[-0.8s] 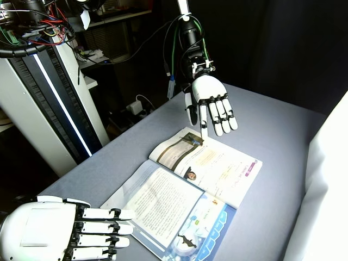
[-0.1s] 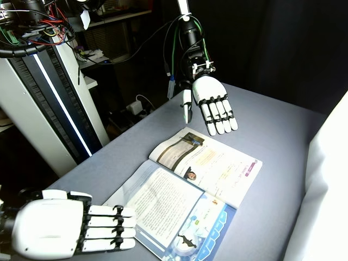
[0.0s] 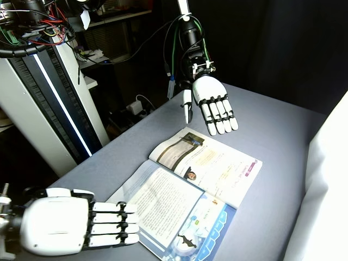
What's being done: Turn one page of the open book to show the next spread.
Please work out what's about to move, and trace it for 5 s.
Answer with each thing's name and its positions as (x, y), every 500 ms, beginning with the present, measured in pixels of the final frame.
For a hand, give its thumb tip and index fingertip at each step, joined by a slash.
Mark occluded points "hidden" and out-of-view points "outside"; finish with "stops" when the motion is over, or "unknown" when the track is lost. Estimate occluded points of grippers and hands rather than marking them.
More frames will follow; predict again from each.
printed book page: (170, 213) (170, 213) (170, 212) (176, 205) (191, 185) (205, 164) (209, 164) (209, 163) (208, 163) (206, 164) (205, 165)
left robot hand: (94, 195)/(136, 208) (98, 196)/(139, 208) (102, 196)/(142, 207) (112, 191)/(151, 201) (132, 174)/(169, 179) (152, 155)/(187, 156) (160, 130)/(193, 125) (150, 108)/(181, 98) (135, 114)/(168, 107) (122, 138)/(159, 138) (109, 161)/(150, 169)
right robot hand: (188, 123)/(214, 135) (190, 124)/(215, 134) (192, 124)/(216, 134) (192, 123)/(217, 131) (193, 118)/(221, 125) (195, 111)/(226, 114) (197, 102)/(231, 99) (201, 98)/(236, 90) (200, 98)/(236, 91) (197, 100)/(232, 95) (194, 103)/(229, 99)

